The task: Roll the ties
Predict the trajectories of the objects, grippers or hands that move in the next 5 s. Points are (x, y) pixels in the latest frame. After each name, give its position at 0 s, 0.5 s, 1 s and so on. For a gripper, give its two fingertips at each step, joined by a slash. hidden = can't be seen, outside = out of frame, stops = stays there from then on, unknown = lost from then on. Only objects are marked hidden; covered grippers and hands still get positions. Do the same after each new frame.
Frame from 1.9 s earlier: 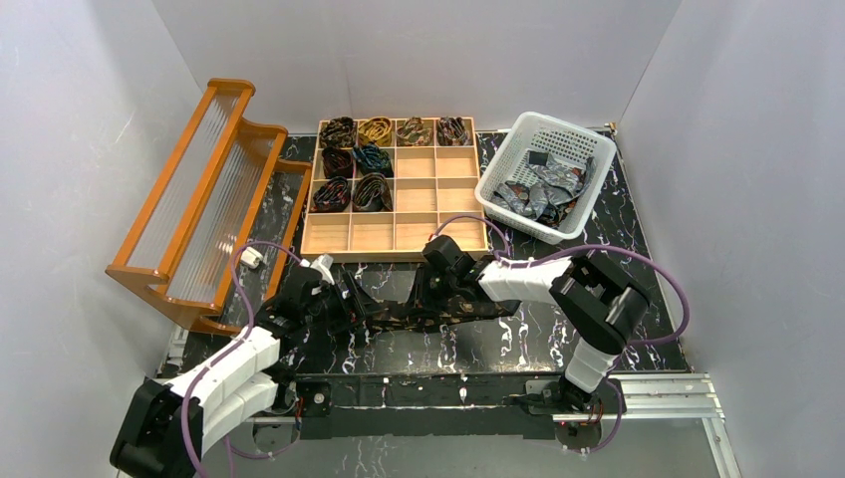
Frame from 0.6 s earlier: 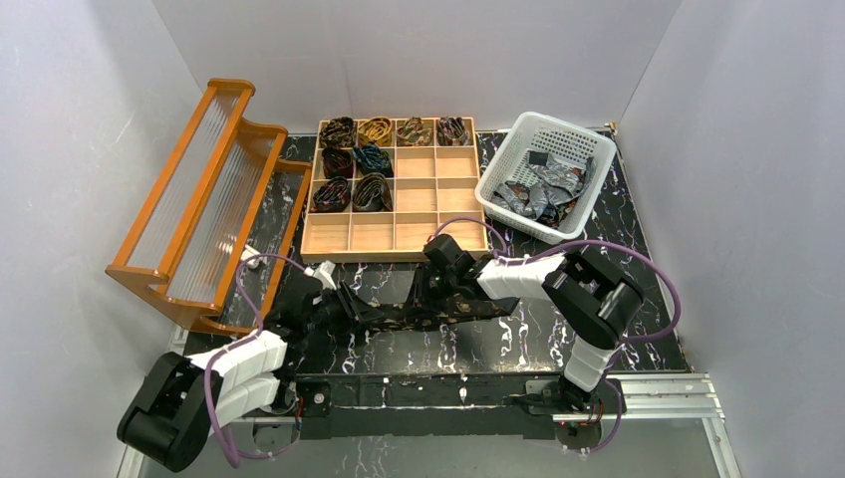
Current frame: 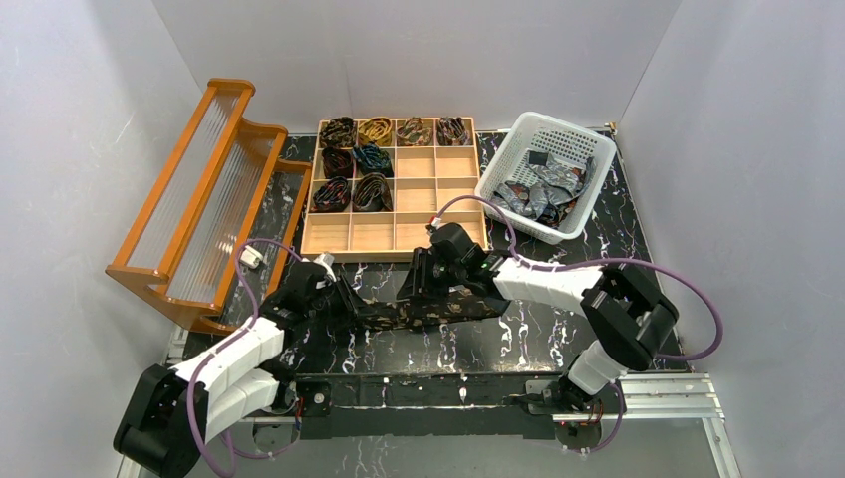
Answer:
dark gold-patterned tie: (433, 310) (421, 307) stops
robot's left gripper: (370, 316)/(375, 313) (353, 304)/(359, 301) (346, 303)/(353, 302) (345, 299)/(353, 299) (357, 298)/(372, 301) (377, 302)/(405, 308) (387, 295)/(423, 299) (345, 289)/(382, 281) (333, 304)/(365, 289) (337, 310)/(366, 293) (342, 311)/(370, 295)
robot's right gripper: (398, 295)/(410, 298) (415, 304)/(427, 306) (414, 297)/(429, 299) (419, 291)/(434, 294) (430, 287)/(448, 293) (442, 285)/(461, 293) (436, 281)/(455, 289) (413, 279)/(435, 288) (395, 298)/(416, 306) (392, 299)/(409, 305) (391, 303)/(410, 309)

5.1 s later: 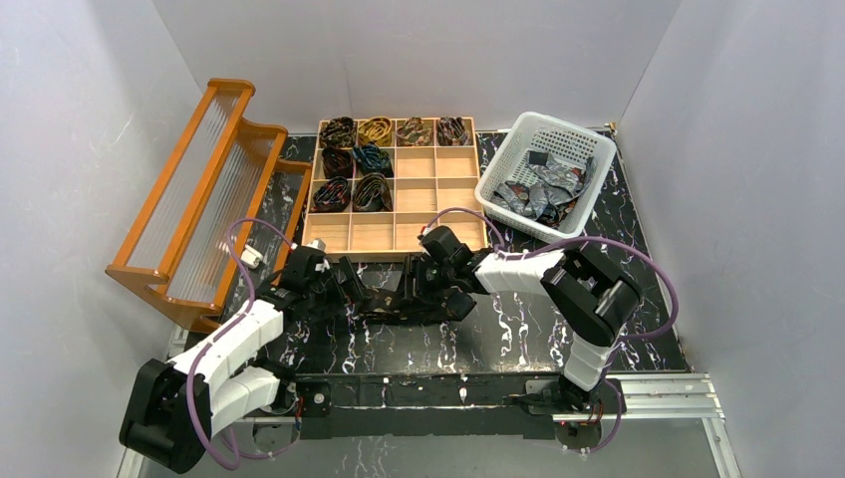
robot's left gripper: (343, 312)/(371, 295) (347, 312)/(375, 296) (349, 313)/(376, 297) (348, 312)/(375, 297) (349, 309)/(376, 295) (359, 306)/(381, 293) (369, 305)/(385, 295) stops

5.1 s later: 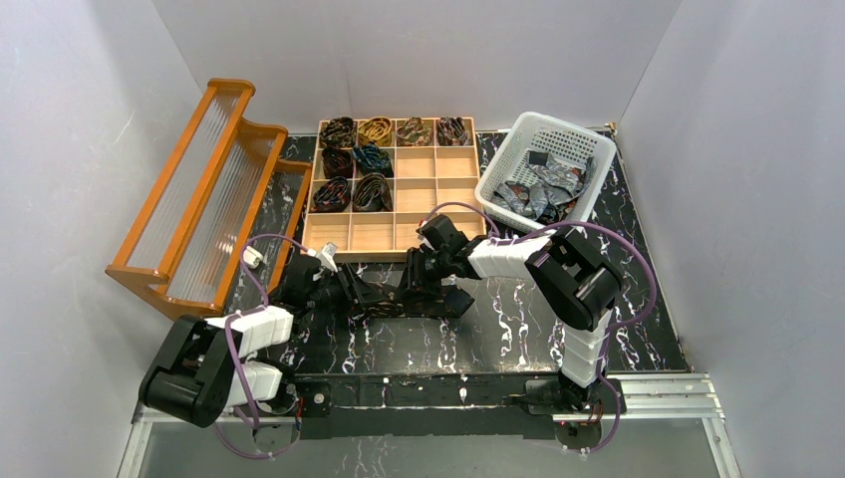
robot's left gripper: (375, 306)/(383, 299) (367, 302)/(373, 297) (360, 294)/(368, 291) (352, 289)/(362, 290) (361, 292)/(370, 295) (384, 294)/(408, 303) (398, 286)/(433, 293) (355, 283)/(392, 280) (346, 299)/(379, 288) (351, 301)/(381, 288) (355, 304)/(384, 291)
robot's right gripper: (395, 298)/(405, 301) (399, 290)/(418, 294) (413, 297)/(430, 299) (423, 281)/(442, 285) (447, 276)/(467, 284) (450, 278)/(472, 287) (446, 275)/(468, 285) (425, 277)/(447, 288) (404, 293)/(424, 300) stops

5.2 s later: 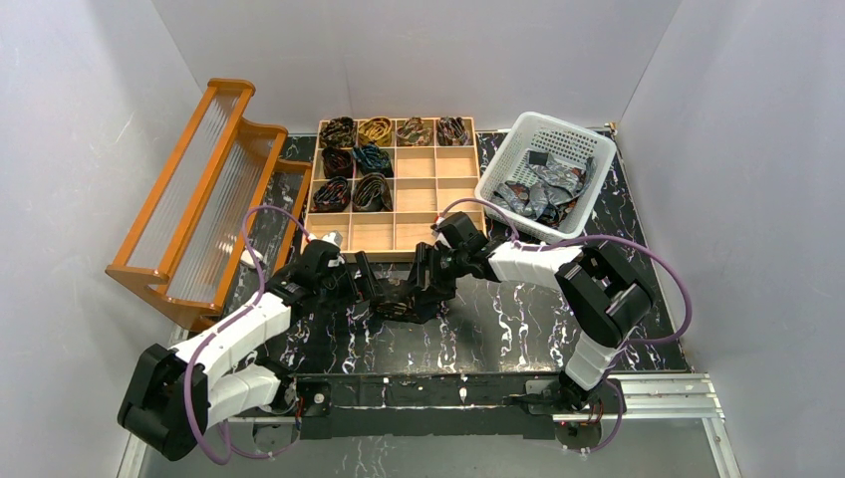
dark gold-patterned tie: (407, 302) (407, 302) (407, 303) (408, 304) (408, 304) (406, 304) (398, 304) (388, 305) (391, 307) (396, 308) (399, 309)
robot's left gripper: (355, 305)/(385, 292) (360, 307)/(389, 294) (373, 307)/(399, 295) (385, 305)/(405, 293) (389, 305)/(403, 296) (388, 304)/(395, 300) (380, 301)/(388, 298) (373, 298)/(383, 299) (374, 299)/(390, 306) (387, 304)/(412, 317) (396, 305)/(409, 312)
robot's right gripper: (401, 293)/(421, 301) (407, 299)/(419, 303) (410, 301)/(418, 304) (412, 303)/(419, 305) (412, 303)/(419, 305) (408, 301)/(422, 307) (416, 294)/(432, 299) (430, 283)/(447, 289) (449, 279)/(466, 287) stops

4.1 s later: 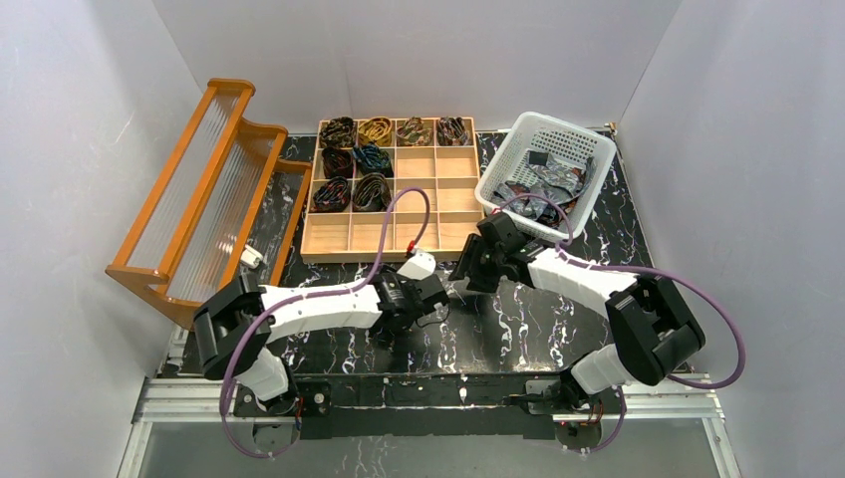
dark gold-patterned tie: (393, 308) (397, 308) (400, 309) (403, 309) (403, 311) (404, 313) (405, 314) (412, 320) (418, 323) stops
robot's left gripper: (378, 301)/(398, 310) (390, 304)/(414, 317) (397, 304)/(407, 310) (394, 313)/(411, 327) (405, 303)/(440, 325) (362, 288)/(399, 292) (361, 312)/(392, 302) (370, 319)/(398, 307) (373, 314)/(399, 303) (386, 306)/(409, 300) (390, 308)/(412, 305)
robot's right gripper: (450, 277)/(468, 286) (453, 275)/(473, 286) (450, 277)/(470, 288) (457, 274)/(481, 286) (456, 271)/(481, 285) (435, 273)/(457, 286) (414, 293)/(435, 307) (402, 297)/(423, 310) (404, 302)/(427, 311) (415, 296)/(438, 297) (428, 314)/(442, 314)

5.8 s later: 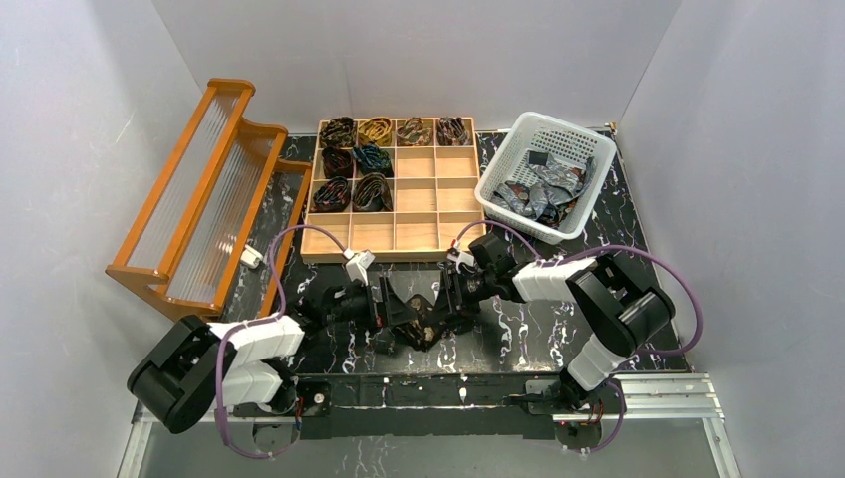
dark gold-patterned tie: (417, 324) (417, 323) (416, 322) (416, 322) (417, 320) (416, 309) (403, 278) (374, 248) (337, 234) (318, 228) (322, 232)
robot's left gripper: (397, 319)/(417, 316) (403, 325)/(421, 320) (408, 323)/(422, 317) (411, 323)/(418, 320) (413, 321)/(418, 319) (410, 308)/(417, 307) (394, 279)/(402, 279) (367, 239)/(375, 240) (325, 210)/(333, 214) (318, 214)/(325, 219) (323, 225)/(330, 230)
robot's right gripper: (428, 322)/(440, 325) (425, 320)/(437, 325) (424, 320)/(435, 326) (423, 323)/(433, 329) (424, 313)/(440, 321) (442, 292)/(462, 299) (448, 283)/(470, 291) stops

